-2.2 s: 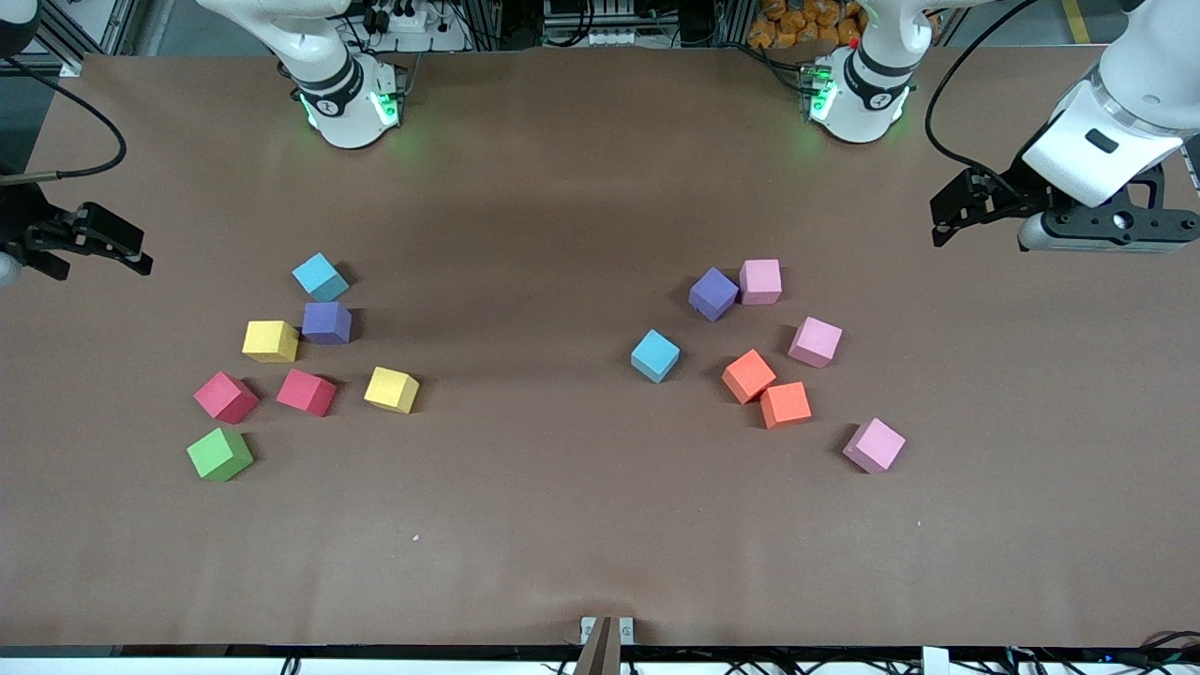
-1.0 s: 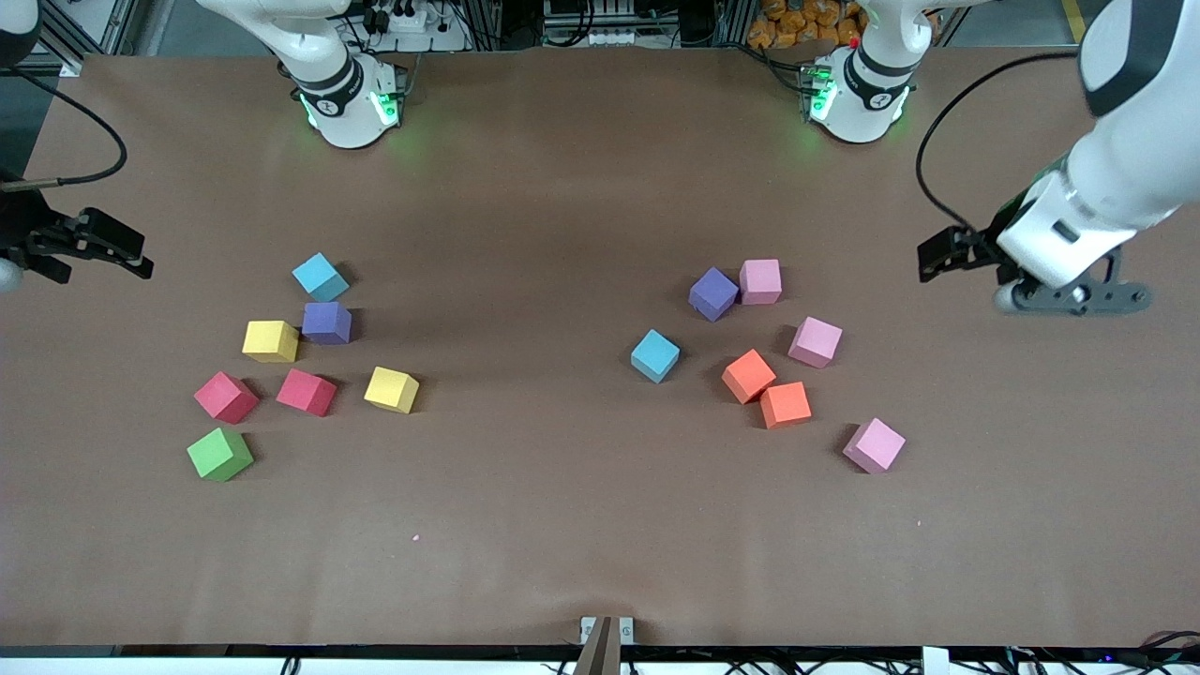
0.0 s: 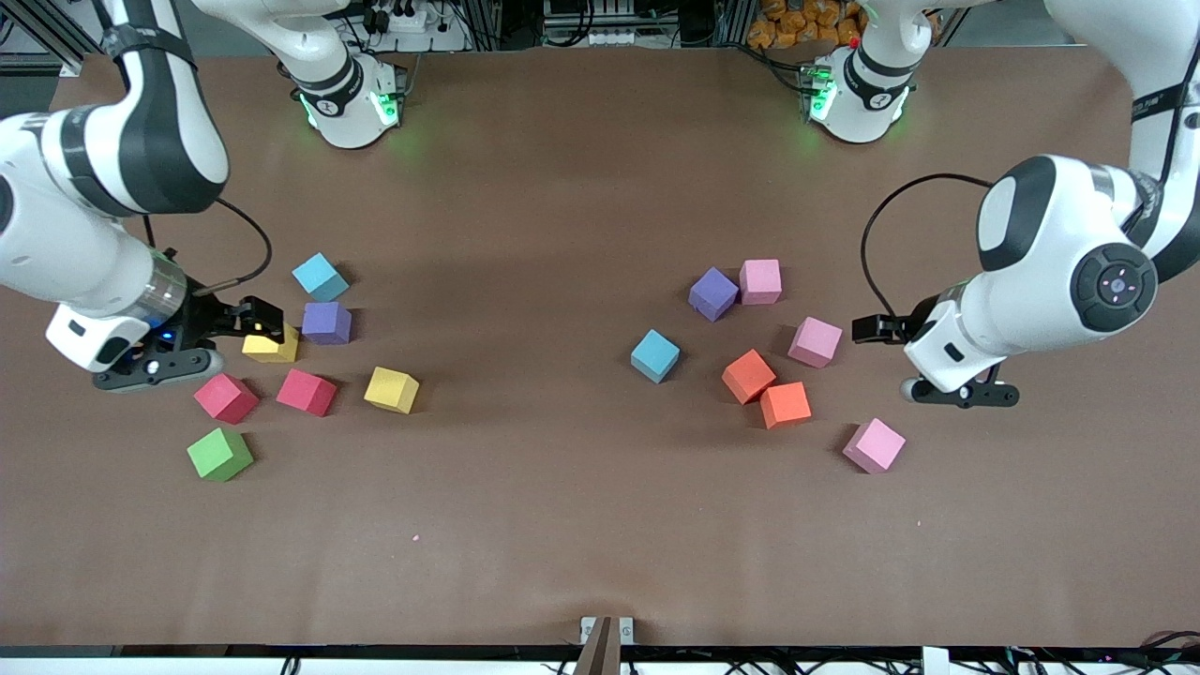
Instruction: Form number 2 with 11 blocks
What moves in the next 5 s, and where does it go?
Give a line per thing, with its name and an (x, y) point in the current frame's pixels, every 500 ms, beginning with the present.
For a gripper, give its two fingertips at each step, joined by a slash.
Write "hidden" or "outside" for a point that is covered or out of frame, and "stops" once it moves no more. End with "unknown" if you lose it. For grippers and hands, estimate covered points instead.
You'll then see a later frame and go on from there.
orange block: (786, 403) (786, 403) (786, 403) (786, 403) (786, 403) (786, 403) (786, 403) (797, 400) (820, 385) (802, 344) (725, 292)
robot's left gripper: (859, 338)/(919, 341) (813, 370)/(868, 369) (763, 396)/(813, 384) (776, 409)/(825, 391) (768, 421)/(815, 401) (758, 417)/(804, 399) (765, 414)/(795, 403) (784, 416)/(812, 400) (823, 404)/(847, 381) (820, 362)/(837, 334) (724, 306)/(741, 279)
robot's right gripper: (215, 350)/(278, 338) (279, 369)/(336, 348) (332, 378)/(380, 346) (354, 400)/(391, 361) (363, 405)/(391, 360) (375, 404)/(399, 360) (378, 412)/(398, 366) (374, 415)/(394, 369) (377, 416)/(397, 371) (382, 411)/(396, 380) (382, 413)/(394, 386)

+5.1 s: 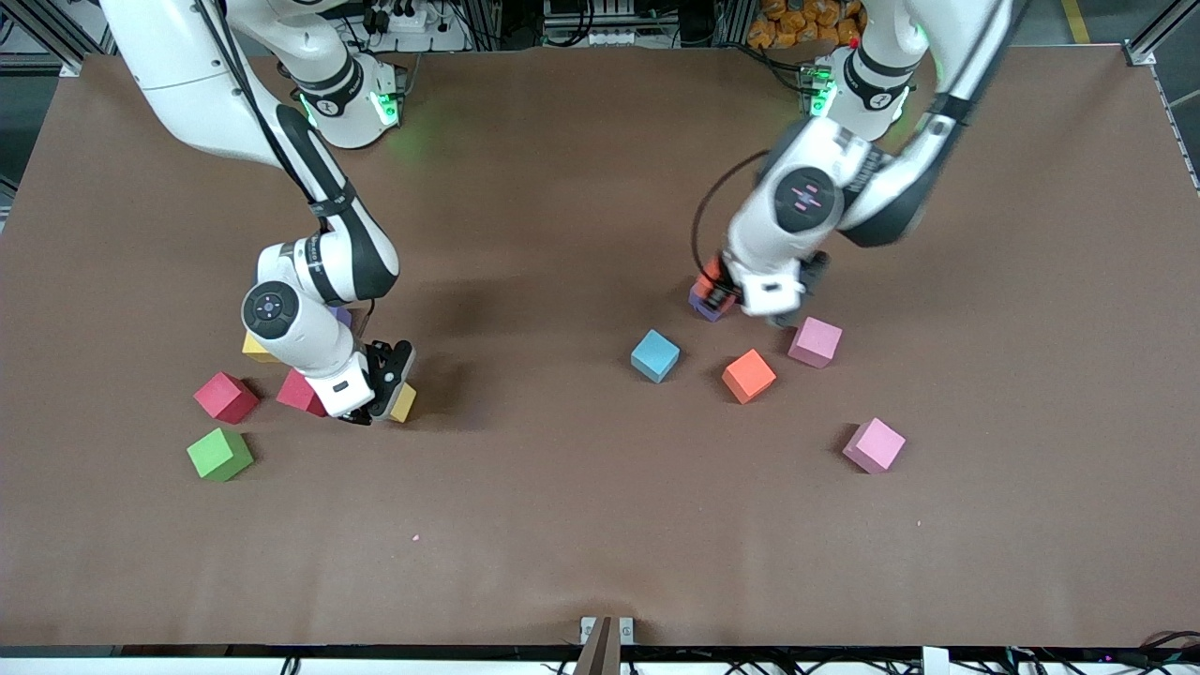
orange block: (714, 285) (633, 248) (579, 232) (557, 219) (553, 220) stops
yellow block: (394, 399) (383, 393) (371, 383) (362, 371) (365, 346) (373, 319) (381, 309) (390, 306) (400, 292) (451, 266) (478, 253)
robot's left gripper: (707, 297)/(724, 271) (610, 243)/(635, 225) (558, 237)/(586, 230) (540, 215)/(568, 214) (541, 210)/(568, 214) (536, 230)/(564, 232) (532, 233)/(568, 233) (526, 236)/(572, 229) (625, 333)/(668, 304) (721, 392)/(754, 352) (745, 408)/(772, 367)
robot's right gripper: (381, 413)/(393, 387) (372, 408)/(384, 381) (359, 398)/(370, 370) (345, 382)/(356, 353) (342, 364)/(349, 333) (360, 331)/(365, 300) (371, 322)/(375, 293) (379, 320)/(384, 290) (394, 306)/(397, 277) (444, 278)/(445, 250) (474, 265)/(474, 239)

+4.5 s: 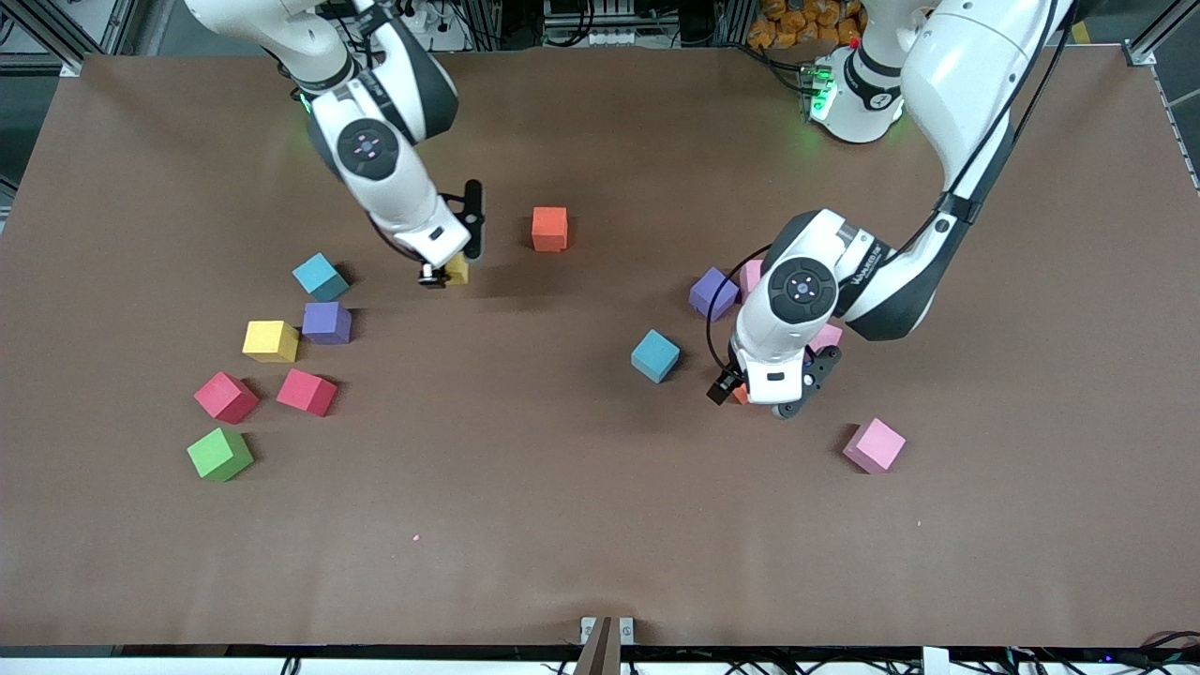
orange block: (748, 375) (748, 375) (748, 375) (748, 375) (750, 380) (751, 379) (740, 365) (720, 346) (703, 330) (683, 312) (663, 293)
yellow block: (450, 266) (478, 253) (485, 247) (503, 232) (507, 232) stops
robot's left gripper: (720, 392)/(753, 352) (745, 408)/(773, 367) (737, 401)/(766, 364) (733, 395)/(762, 359) (737, 392)/(759, 366) (749, 396)/(764, 371) (739, 381)/(749, 351) (718, 357)/(722, 326) (709, 347)/(710, 316) (698, 336)/(697, 305) (677, 314)/(674, 284)
robot's right gripper: (442, 279)/(443, 250) (474, 265)/(474, 239) (481, 263)/(480, 238) (503, 244)/(502, 220) (506, 245)/(505, 221) (509, 248)/(508, 224) (511, 245)/(510, 222) (514, 242)/(514, 218) (514, 246)/(514, 209) (503, 239)/(504, 196) (449, 266)/(463, 220)

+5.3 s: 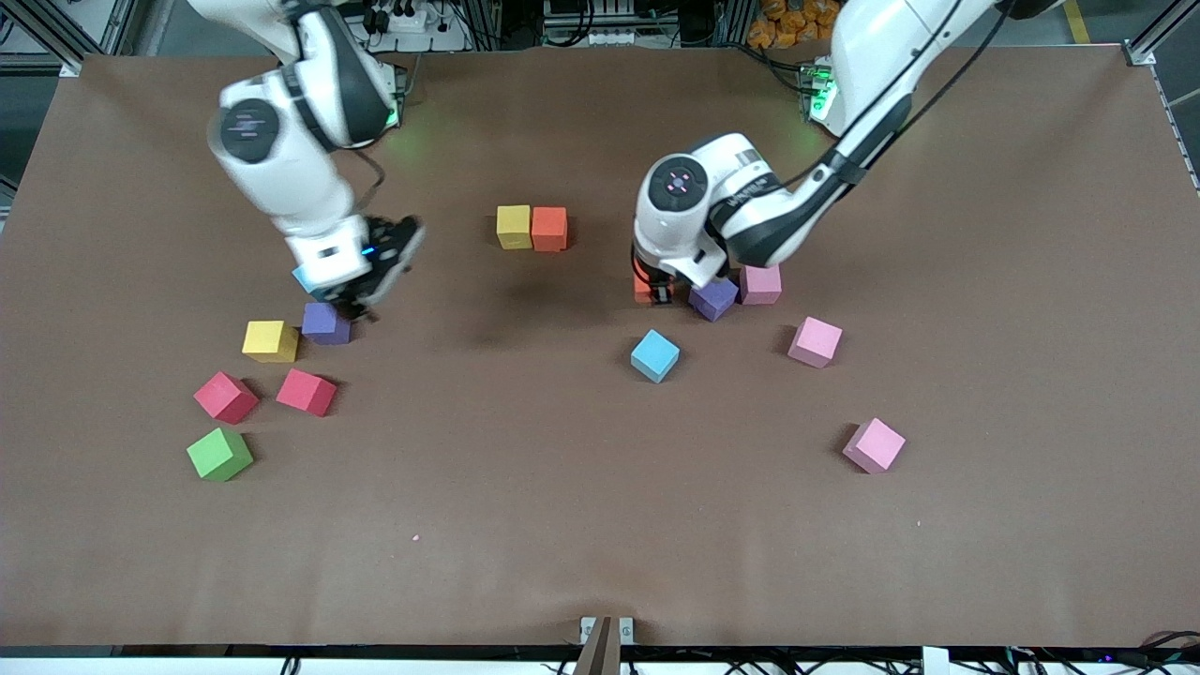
orange block: (652, 283) (630, 265) (607, 246) (592, 234) (586, 231) stops
robot's left gripper: (653, 295)/(649, 266) (622, 270)/(619, 242) (597, 249)/(596, 223) (595, 248)/(594, 223) (586, 243)/(585, 217) (583, 242)/(582, 217) (582, 250)/(580, 225) (581, 249)/(579, 223) (580, 248)/(579, 222) (587, 249)/(585, 207) (598, 253)/(597, 209)
robot's right gripper: (371, 318)/(402, 272) (205, 342)/(264, 302) (62, 313)/(138, 292) (10, 291)/(96, 274) (51, 312)/(134, 297) (97, 316)/(171, 310) (100, 322)/(173, 319) (103, 325)/(175, 322) (147, 342)/(213, 339) (247, 387)/(302, 373) (279, 396)/(329, 380)

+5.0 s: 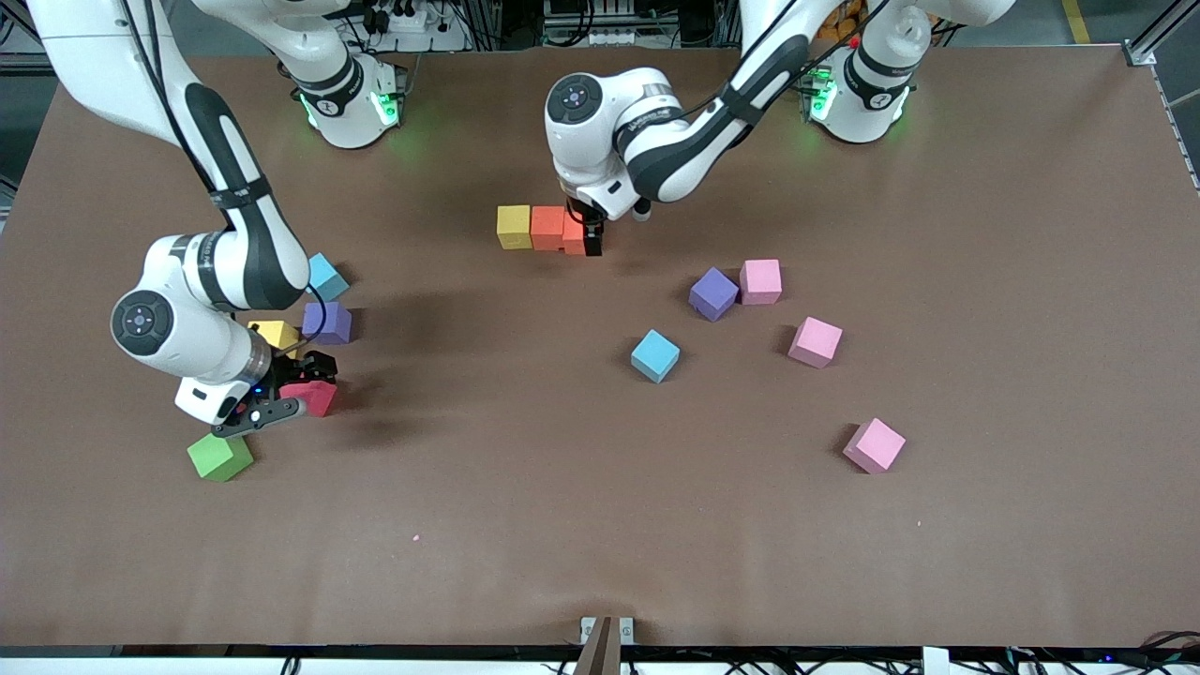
red block: (306, 392) (306, 392) (306, 392) (306, 392) (306, 392) (306, 393) (316, 393) (340, 391) (413, 365) (445, 352) (439, 353)
robot's left gripper: (596, 251)/(595, 207) (642, 307)/(637, 260) (650, 340)/(663, 292) (653, 365)/(677, 323) (645, 374)/(668, 332) (647, 372)/(670, 332) (648, 370)/(664, 343) (613, 349)/(635, 332) (569, 307)/(597, 299) (558, 278)/(587, 275) (563, 266)/(591, 264)
robot's right gripper: (279, 396)/(329, 380) (275, 391)/(322, 389) (263, 394)/(309, 402) (265, 393)/(309, 404) (275, 382)/(318, 394) (282, 379)/(324, 392) (295, 383)/(322, 392) (317, 385)/(341, 389) (412, 349)/(439, 348) (427, 340)/(453, 338) (420, 342)/(446, 340)

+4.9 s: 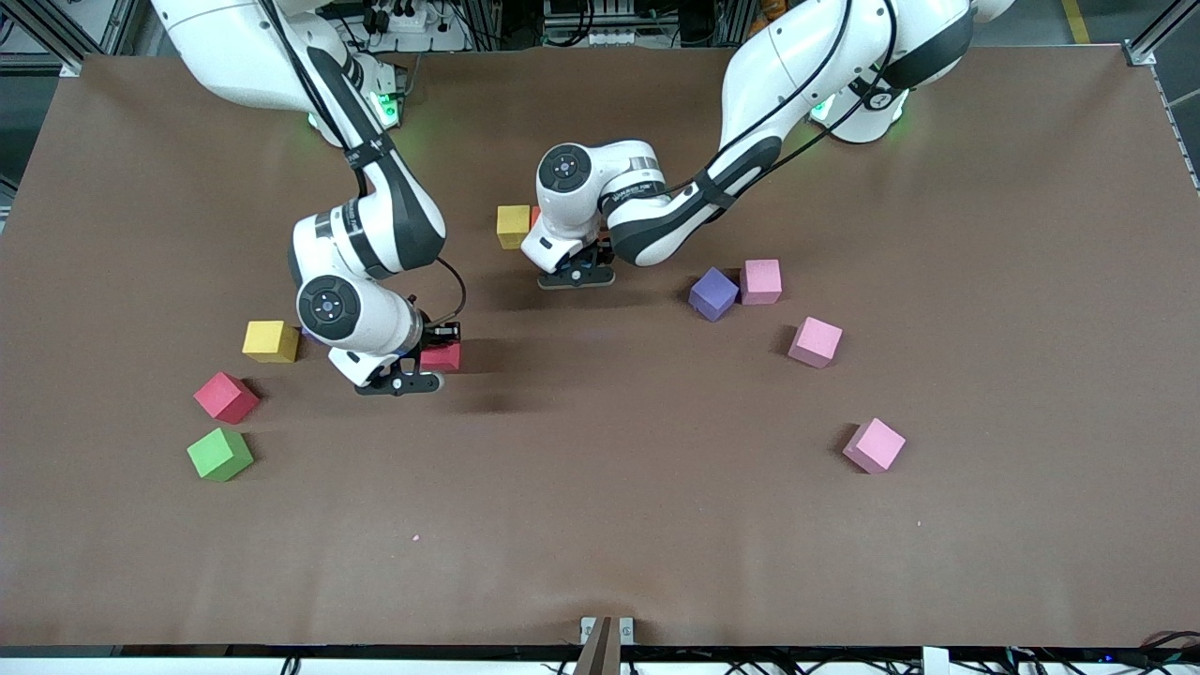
red block: (441, 352) (433, 356) (433, 356) (458, 350) (498, 330) (540, 309) (576, 289) stops
robot's left gripper: (562, 268)/(590, 266) (563, 259)/(590, 258) (553, 258)/(598, 256) (570, 288)/(616, 276) (645, 332)/(688, 309) (685, 332)/(718, 297) (695, 324)/(717, 284) (699, 317)/(720, 276) (704, 313)/(724, 272) (703, 312)/(725, 273) (703, 313)/(716, 289)
robot's right gripper: (423, 341)/(449, 339) (415, 344)/(441, 342) (418, 343)/(444, 341) (438, 340)/(464, 337) (504, 312)/(530, 309) (558, 282)/(584, 280) (563, 278)/(587, 276) (564, 278)/(588, 275) (560, 278)/(589, 275) (542, 272)/(591, 271) (449, 288)/(503, 295)

